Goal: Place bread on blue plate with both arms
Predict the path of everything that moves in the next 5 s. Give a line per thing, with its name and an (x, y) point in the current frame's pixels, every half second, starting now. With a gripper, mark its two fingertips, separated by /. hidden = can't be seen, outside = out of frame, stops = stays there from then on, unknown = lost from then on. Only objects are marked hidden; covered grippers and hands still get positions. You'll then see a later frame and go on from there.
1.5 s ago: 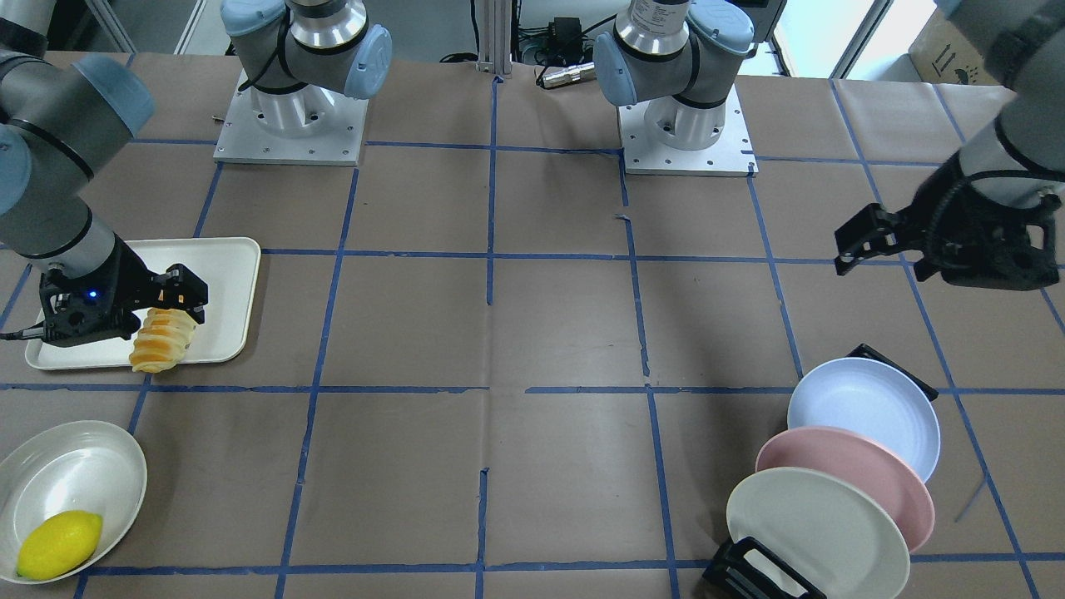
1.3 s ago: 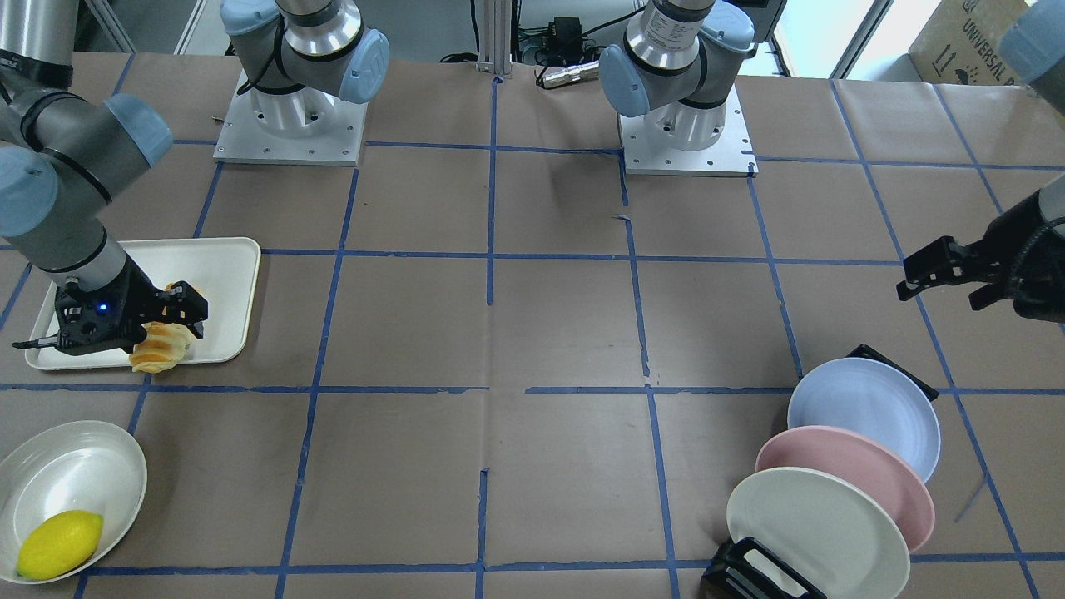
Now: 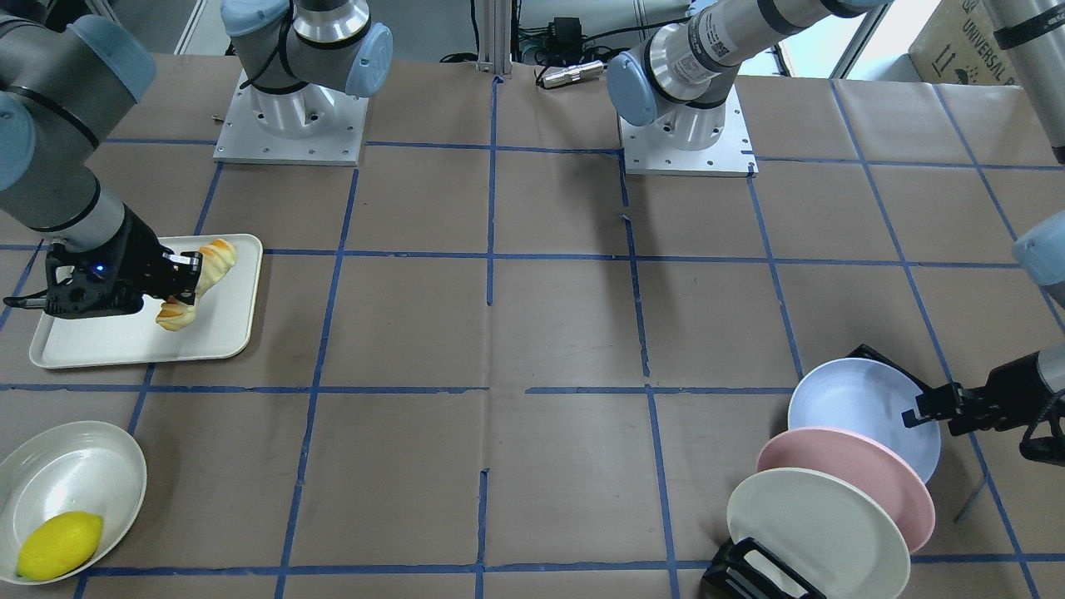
golden bread loaf: (196, 285) (228, 277) (260, 269) (285, 263) (285, 263) (285, 263) (285, 263) (285, 263) (286, 263) (289, 264) (369, 307)
light blue plate: (864, 424) (877, 418) (891, 412) (897, 392) (876, 317) (753, 313) (615, 329) (532, 364) (496, 380) (488, 389) (487, 391)
robot's left gripper: (951, 428)/(905, 420) (928, 426)/(907, 422) (936, 426)/(933, 425) (970, 402)/(967, 401) (955, 317)/(952, 317) (827, 292)/(824, 291) (680, 336)/(676, 336) (595, 376)/(591, 375) (552, 386)/(549, 385) (577, 407)/(545, 401) (672, 361)/(609, 356)
robot's right gripper: (191, 302)/(182, 303) (254, 284)/(244, 284) (278, 280)/(265, 280) (280, 280)/(267, 280) (280, 280)/(268, 280) (280, 281)/(267, 281) (280, 282)/(267, 282) (280, 282)/(267, 283) (280, 281)/(267, 281) (290, 283)/(275, 283) (370, 313)/(355, 314)

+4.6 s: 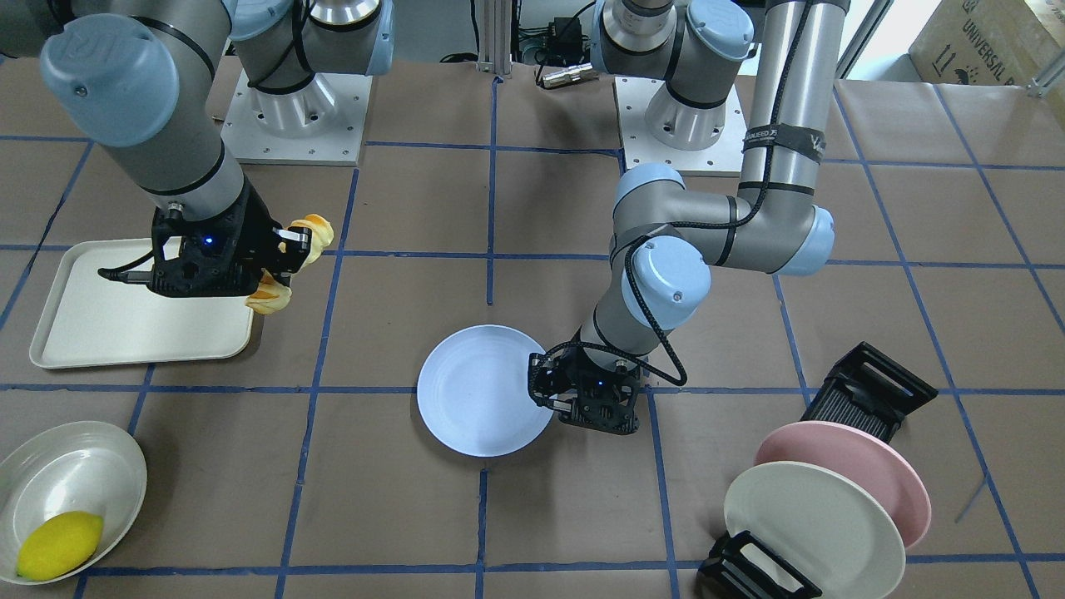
golden bread loaf: (290, 265) (390, 318) (486, 370) (493, 388) stops
robot's left gripper: (594, 406)/(552, 399) (691, 343)/(627, 340) (757, 259)/(683, 260) (786, 215)/(706, 217) (777, 235)/(698, 236) (778, 228)/(697, 228) (784, 238)/(703, 238) (784, 236)/(704, 238) (783, 229)/(703, 232) stops
robot's right gripper: (300, 285)/(285, 286) (393, 325)/(378, 326) (476, 383)/(460, 385) (495, 392)/(445, 399) (475, 390)/(409, 399) (369, 350)/(298, 360) (290, 286)/(212, 289) (271, 260)/(187, 262) stops

